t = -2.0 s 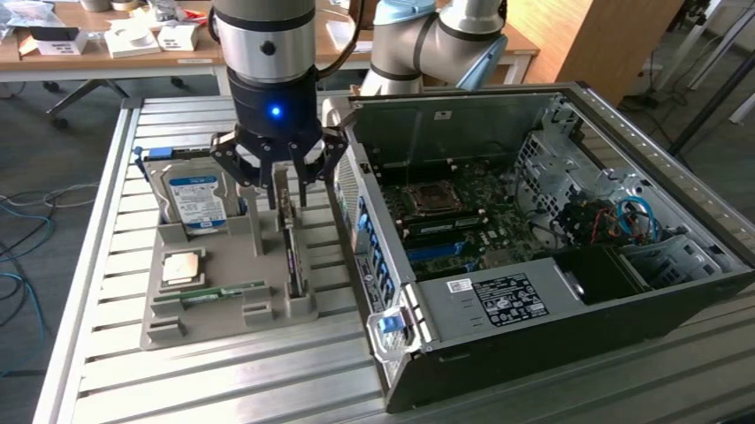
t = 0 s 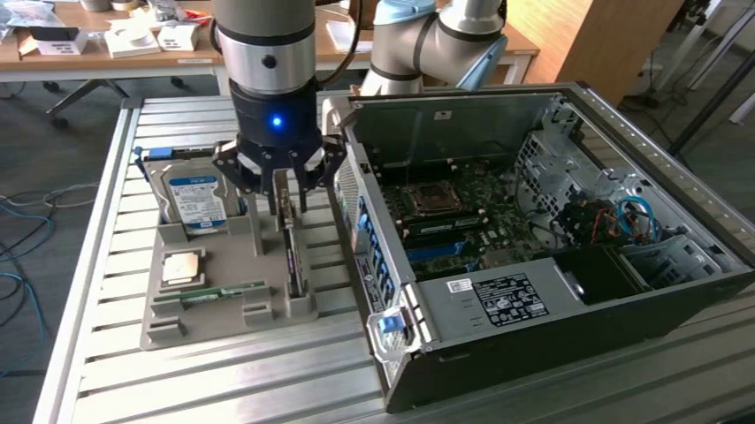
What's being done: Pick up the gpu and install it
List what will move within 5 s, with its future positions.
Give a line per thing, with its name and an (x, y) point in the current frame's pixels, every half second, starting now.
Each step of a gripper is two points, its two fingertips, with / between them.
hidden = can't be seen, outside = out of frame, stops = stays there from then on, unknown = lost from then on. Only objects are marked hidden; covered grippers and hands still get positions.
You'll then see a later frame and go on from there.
gripper: (301, 209)/(274, 211) (301, 211)/(274, 213) (301, 212)/(275, 215) (301, 212)/(275, 215) (301, 213)/(275, 215) (301, 214)/(275, 217) (302, 217)/(275, 220) (302, 220)/(276, 222) stops

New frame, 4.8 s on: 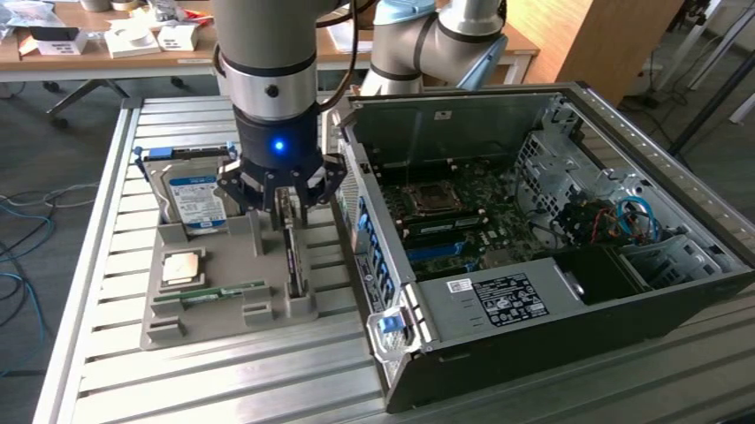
gripper: (302, 224)/(276, 226) (303, 225)/(276, 227) (303, 227)/(276, 230) (303, 227)/(277, 230) (306, 227)/(273, 230) (306, 229)/(274, 232) (306, 233)/(274, 236) (306, 236)/(275, 239) (306, 239)/(275, 242) stops

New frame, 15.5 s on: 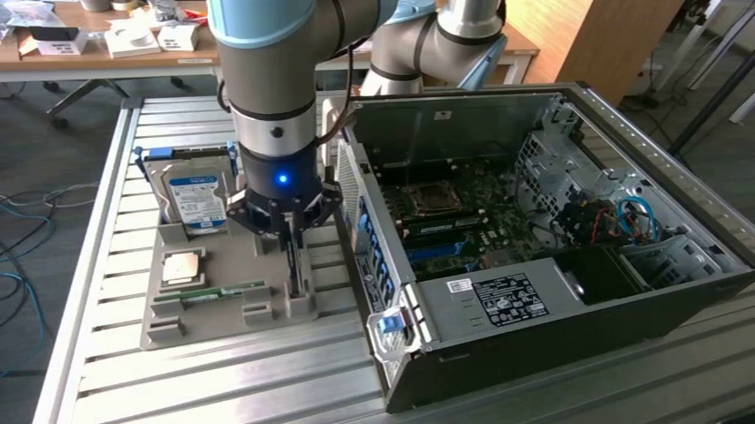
slim black graphics card: (291, 244) (291, 241) (291, 238) (291, 234) (291, 230) (291, 226) (291, 222) (292, 218) (292, 214) (293, 210) (294, 206)
gripper: (297, 245)/(284, 247) (297, 242)/(284, 244) (296, 238)/(283, 240) (296, 235)/(283, 236) (296, 231)/(283, 233) (296, 227)/(282, 229) (296, 224)/(283, 225) (297, 220)/(283, 221) (298, 215)/(284, 217) (298, 212)/(284, 213) (299, 207)/(285, 209)

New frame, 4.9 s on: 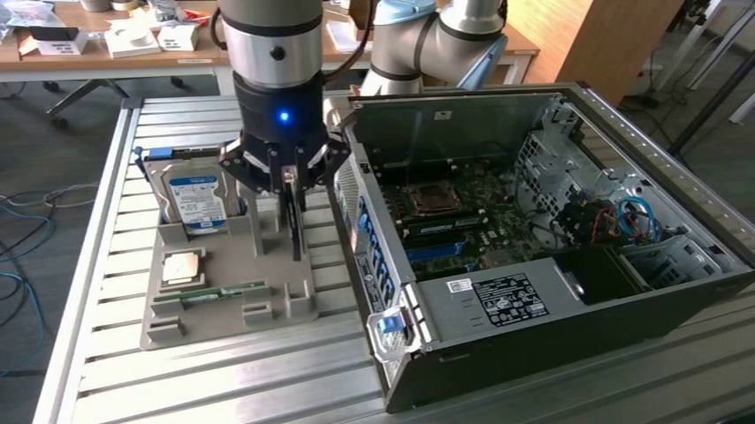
slim black graphics card: (294, 207) (294, 201) (295, 196) (295, 190) (296, 184) (296, 177) (296, 170) (296, 164) (296, 157) (296, 149) (296, 142)
gripper: (299, 208)/(285, 210) (300, 203)/(285, 205) (300, 197)/(286, 199) (301, 191)/(286, 193) (301, 185)/(286, 187) (301, 179)/(286, 181) (301, 173)/(286, 174) (301, 165)/(286, 167) (302, 159)/(286, 160) (302, 151)/(285, 152) (302, 143)/(285, 144)

